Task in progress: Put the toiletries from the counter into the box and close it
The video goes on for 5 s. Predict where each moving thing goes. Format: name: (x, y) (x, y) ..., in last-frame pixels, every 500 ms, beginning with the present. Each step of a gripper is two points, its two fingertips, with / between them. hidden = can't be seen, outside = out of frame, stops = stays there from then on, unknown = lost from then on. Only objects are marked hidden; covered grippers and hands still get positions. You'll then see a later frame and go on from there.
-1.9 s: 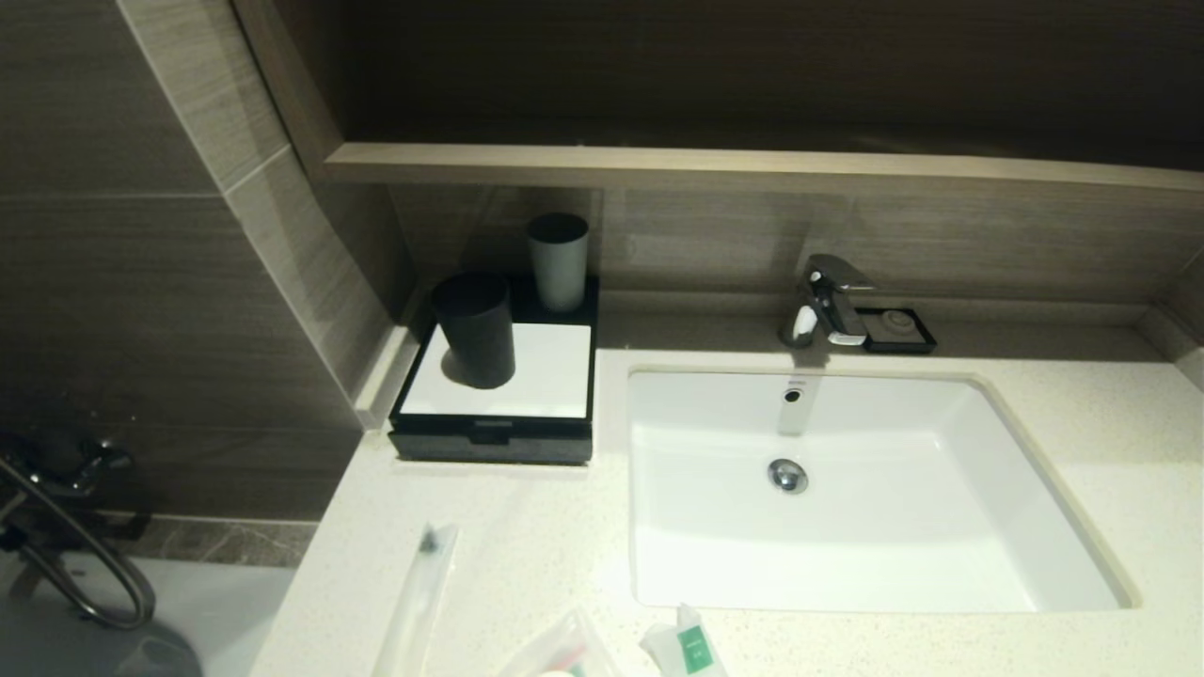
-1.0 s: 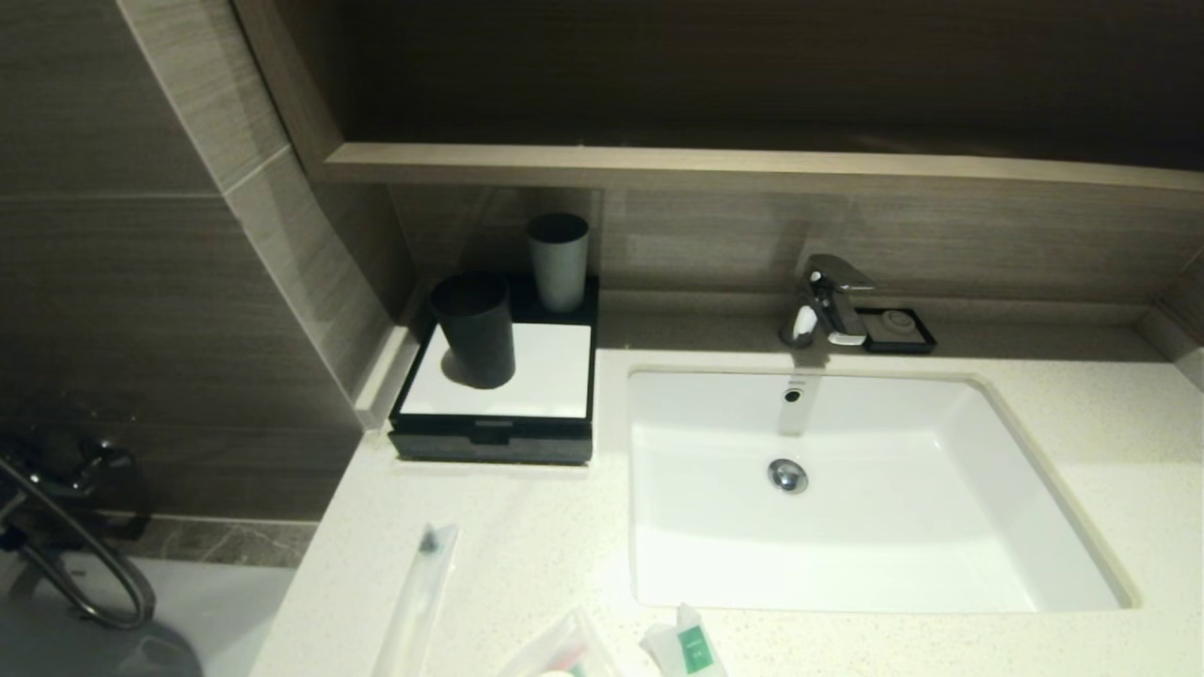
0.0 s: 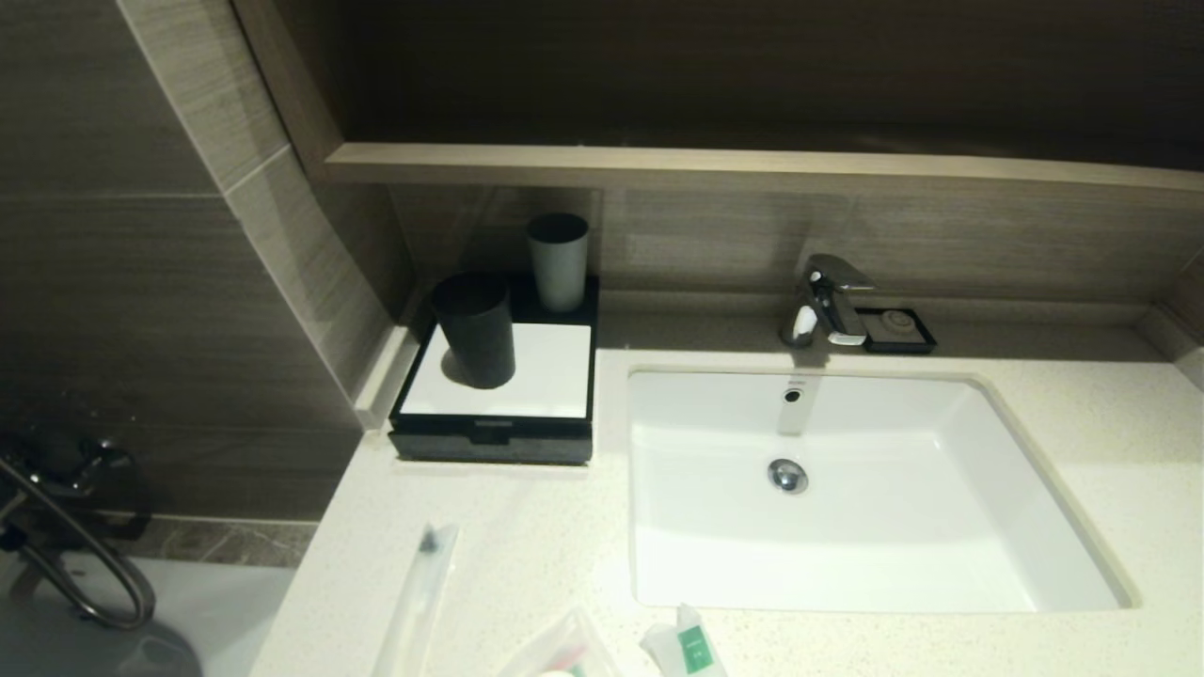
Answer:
robot's left gripper: outside outside outside outside outside outside outside outside (120, 478)/(123, 478) (275, 428)/(278, 428) (380, 397)/(383, 398)

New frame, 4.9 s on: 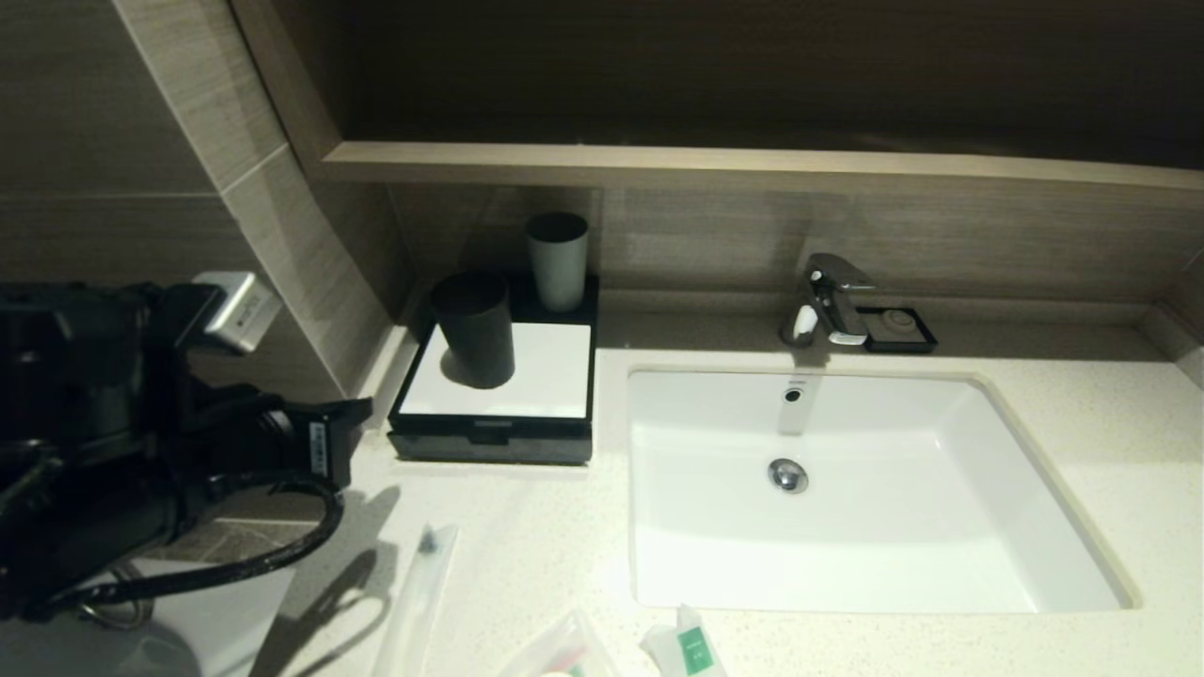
robot's left gripper: (361, 407)/(363, 408) (416, 375)/(418, 375) (431, 378)/(434, 378) (416, 378)/(453, 383) (396, 370)/(474, 379) (401, 366)/(493, 378) (418, 351)/(512, 360) (432, 350)/(524, 358) (437, 350)/(528, 356) (438, 349)/(529, 355) (435, 342)/(526, 346)

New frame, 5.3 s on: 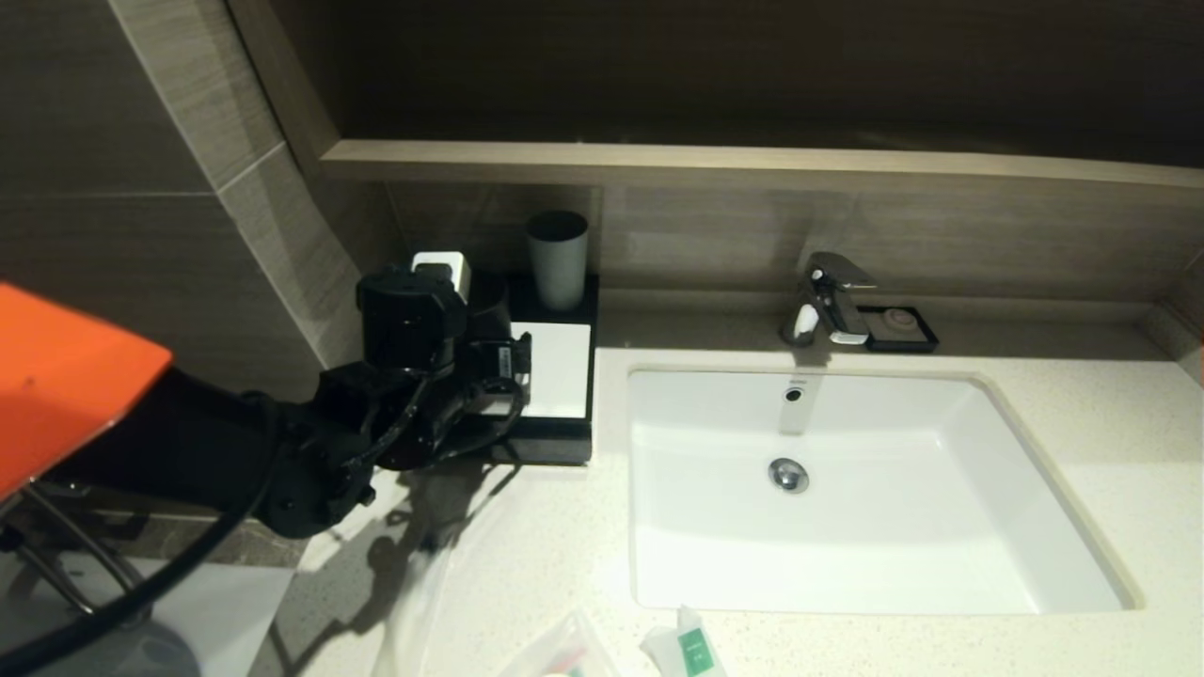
black cup: (476, 331) (476, 331) (476, 331) (474, 328) (472, 324) (466, 313) (457, 294) (448, 276) (453, 274) stops
robot's left gripper: (438, 336)/(528, 340) (439, 331)/(529, 335) (440, 334)/(529, 338) (438, 332)/(529, 336) (452, 326)/(515, 329) (456, 323)/(510, 325) (443, 306)/(497, 307) (437, 282)/(490, 284) (450, 276)/(501, 278) (446, 273)/(496, 274) (447, 269)/(496, 270)

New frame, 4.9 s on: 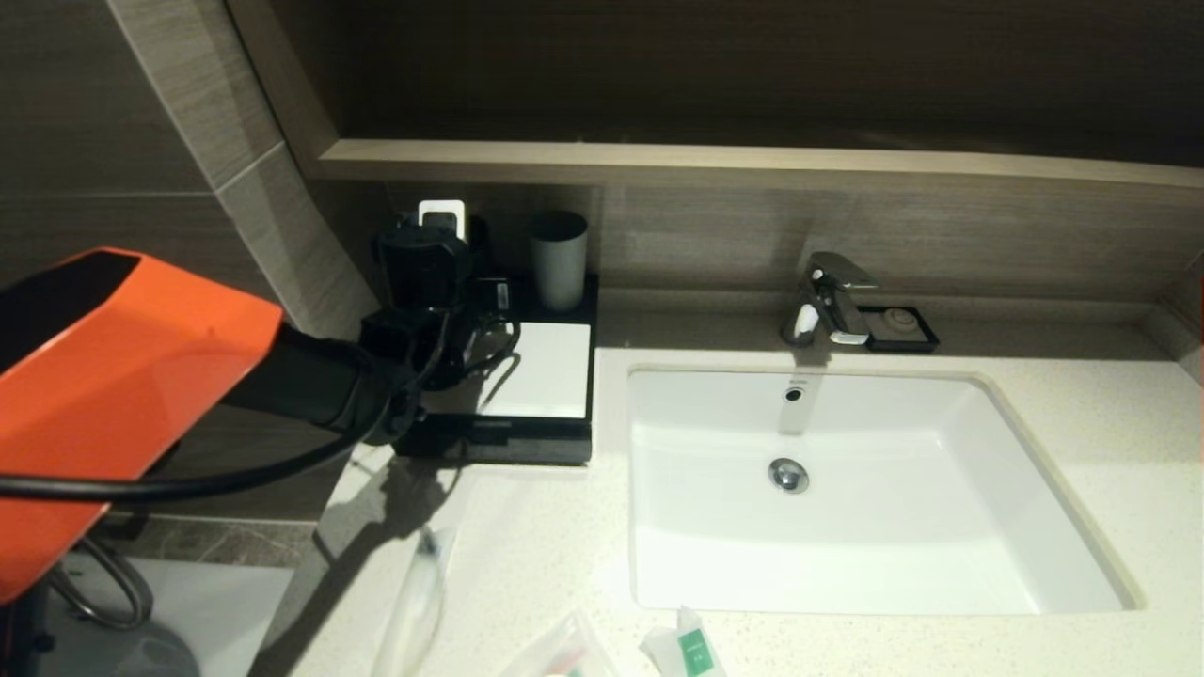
robot's left gripper: (447, 271)/(497, 271) (447, 269)/(495, 269) (448, 265)/(496, 264) (449, 266)/(497, 265) (446, 261)/(493, 259) stops

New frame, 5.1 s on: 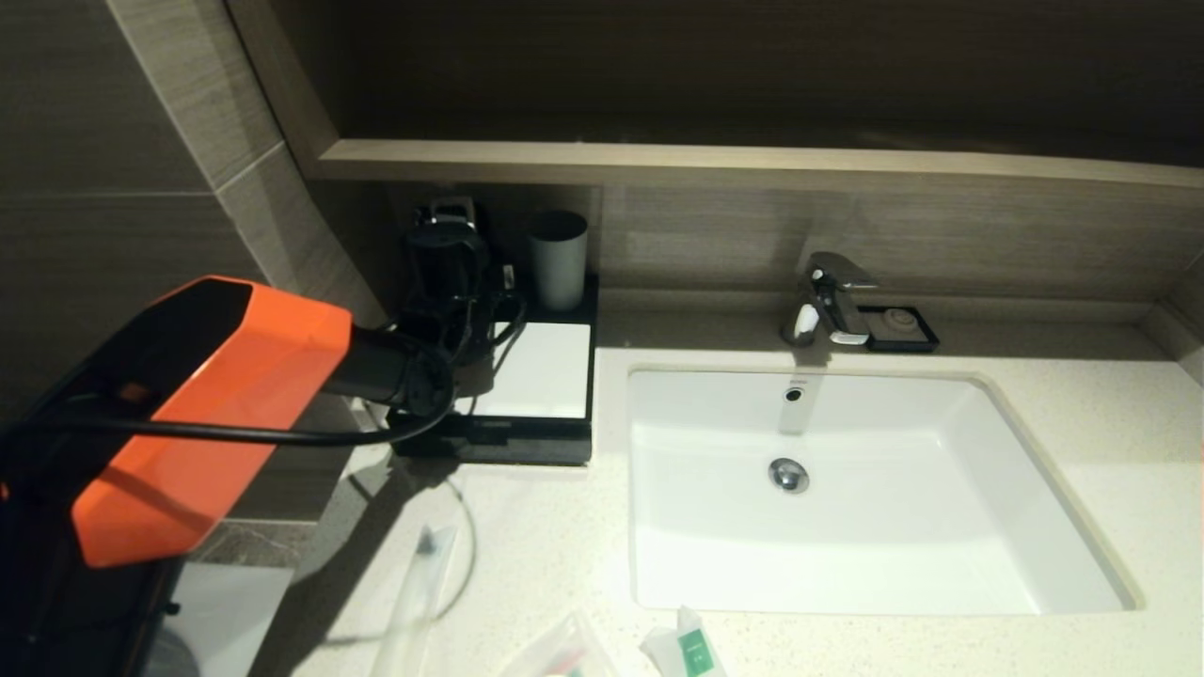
robot's left gripper: (452, 254)/(497, 251) (453, 254)/(498, 252) (442, 255)/(505, 252) (432, 248)/(506, 242) (413, 254)/(495, 249) (381, 272)/(472, 266) (396, 278)/(486, 273) (398, 287)/(487, 282) (406, 278)/(493, 272) (416, 273)/(500, 267) (421, 270)/(504, 264)

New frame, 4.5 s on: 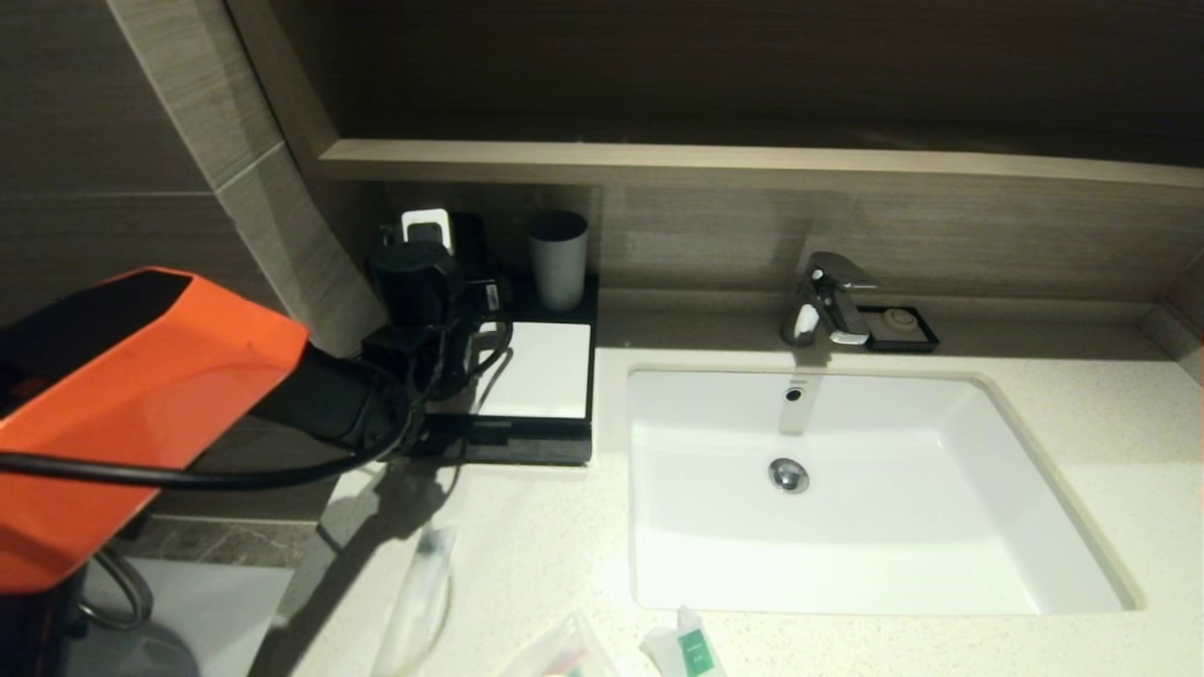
robot's left gripper: (415, 273)/(500, 267) (421, 270)/(504, 265) (424, 267)/(506, 262) (427, 265)/(508, 258) (428, 264)/(510, 257) (417, 259)/(502, 252) (377, 276)/(471, 271) (379, 286)/(443, 283) (425, 308)/(427, 308) (422, 308)/(424, 307) (425, 296)/(427, 296)

